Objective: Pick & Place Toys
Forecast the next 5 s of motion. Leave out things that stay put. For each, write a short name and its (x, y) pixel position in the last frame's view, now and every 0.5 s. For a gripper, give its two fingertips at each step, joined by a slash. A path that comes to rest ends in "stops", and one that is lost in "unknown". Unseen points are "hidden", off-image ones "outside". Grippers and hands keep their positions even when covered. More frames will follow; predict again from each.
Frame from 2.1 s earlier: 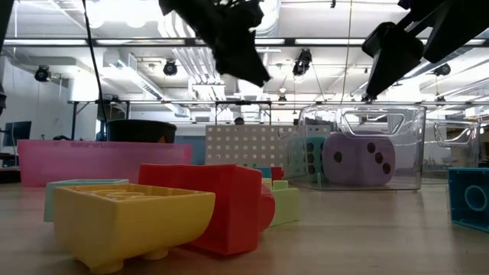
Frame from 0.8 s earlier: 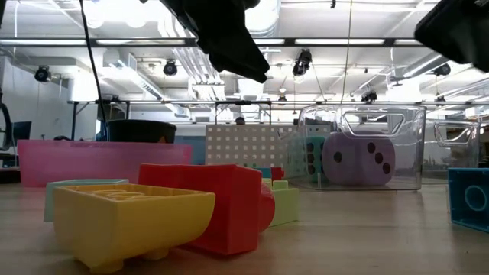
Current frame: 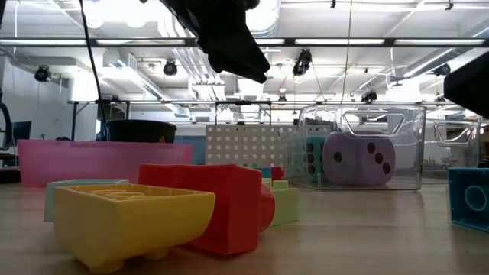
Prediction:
green flat brick: hidden hidden hidden hidden hidden hidden hidden hidden hidden (483, 112) (322, 62)
robot's left gripper: (264, 80)/(267, 70) (264, 81)/(267, 70) (264, 81)/(267, 70) (264, 81)/(267, 70) (264, 81)/(267, 70) (264, 81)/(267, 70) (264, 81)/(267, 70) (264, 81)/(267, 70) (244, 70)/(246, 60) (226, 39)/(234, 30) (216, 46)/(224, 41)
robot's right gripper: outside outside outside outside outside outside outside outside outside outside (313, 62)/(303, 61)

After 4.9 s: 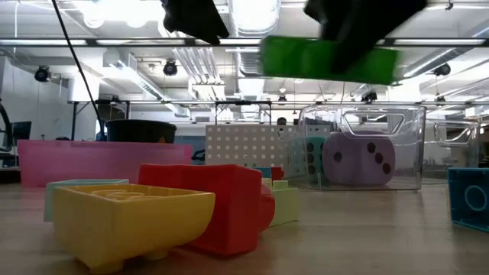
green flat brick: (329, 60) (293, 68) (284, 109) hidden hidden hidden hidden hidden hidden hidden hidden
robot's left gripper: (220, 44)/(228, 37) (188, 54)/(198, 55) (188, 53)/(199, 53) (188, 53)/(199, 53) (188, 51)/(199, 52) (189, 51)/(200, 51) (190, 49)/(202, 50) (199, 52)/(212, 48) (209, 52)/(222, 48) stops
robot's right gripper: (333, 71)/(317, 73) (293, 75)/(292, 72) (282, 114)/(285, 112) (283, 146)/(285, 143) (277, 136)/(280, 131) (305, 86)/(308, 89) (359, 8)/(357, 39) (477, 69)/(478, 98) outside outside outside/(487, 158)

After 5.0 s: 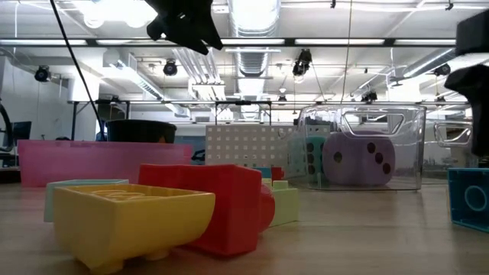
red studded block: hidden hidden (486, 171) (482, 176) (478, 177) (475, 175) (474, 172) (472, 170) (385, 95) (272, 71) (270, 117)
robot's left gripper: (209, 53)/(222, 48) (208, 53)/(222, 47) (208, 53)/(222, 47) (202, 66)/(213, 59) (190, 74)/(200, 69) (190, 74)/(200, 69) (190, 74)/(200, 69) (190, 74)/(200, 69) (192, 73)/(202, 68) (191, 73)/(201, 69) (186, 82)/(195, 80)
robot's right gripper: outside/(487, 158) outside outside outside outside/(475, 178) (487, 196)/(455, 186) outside/(464, 189) outside/(469, 184) (359, 92)/(346, 95) (253, 68)/(255, 69) (255, 118)/(258, 119)

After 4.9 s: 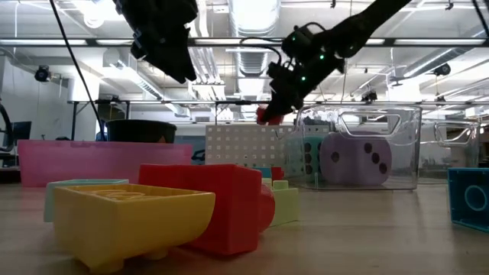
red studded block: (209, 206) (209, 206) (209, 206) (209, 206) (209, 206) (209, 206) (209, 206) (210, 206) (216, 206) (231, 207) (226, 207)
yellow curved brick: (130, 225) (130, 225) (130, 225) (130, 225) (130, 225) (130, 225) (130, 225) (129, 223) (128, 219) (113, 235) (88, 246)
robot's left gripper: (185, 82)/(195, 80) (184, 83)/(196, 80) (191, 96)/(202, 91) (203, 97)/(210, 82) (200, 66)/(198, 37) (224, 79)/(223, 54) (245, 87)/(235, 55) (200, 165)/(153, 153) (197, 176)/(153, 173) (217, 203)/(176, 210) (215, 202)/(183, 207)
robot's right gripper: (259, 119)/(262, 119) (259, 140)/(262, 140) (263, 130)/(266, 132) (285, 75)/(285, 82) (347, 36)/(334, 52) outside/(395, 23) (447, 47)/(393, 72) (448, 76)/(395, 100) (450, 66)/(395, 92) stops

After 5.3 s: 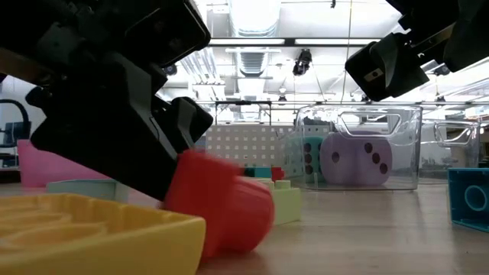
red studded block: (216, 206) (238, 157) (259, 108) (268, 96) (268, 110) hidden hidden hidden hidden hidden hidden
robot's left gripper: (209, 203)/(192, 205) (230, 166)/(229, 166) (246, 130)/(246, 130) (253, 88)/(253, 88) (260, 106)/(260, 106) (269, 134)/(269, 134) (266, 134)/(266, 134) (261, 139)/(263, 139) (259, 122)/(266, 122) (248, 92)/(254, 90) (239, 106)/(245, 105)
robot's right gripper: (450, 67)/(395, 93) (449, 67)/(395, 93) (449, 67)/(395, 93) (450, 68)/(395, 94) (451, 74)/(394, 95) (444, 81)/(390, 98) (443, 79)/(391, 99) (443, 79)/(391, 99) (366, 97)/(341, 105) (374, 70)/(354, 85) (446, 68)/(438, 95)

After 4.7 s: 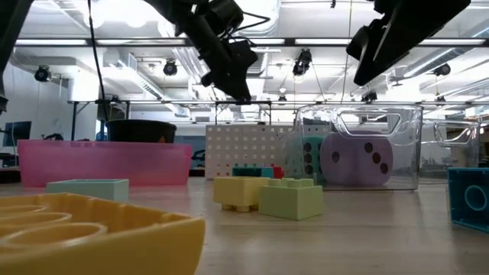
robot's left gripper: (243, 100)/(250, 98) (236, 106)/(243, 104) (234, 98)/(240, 95) stops
robot's right gripper: (377, 67)/(360, 84) outside outside outside outside outside outside outside outside outside outside

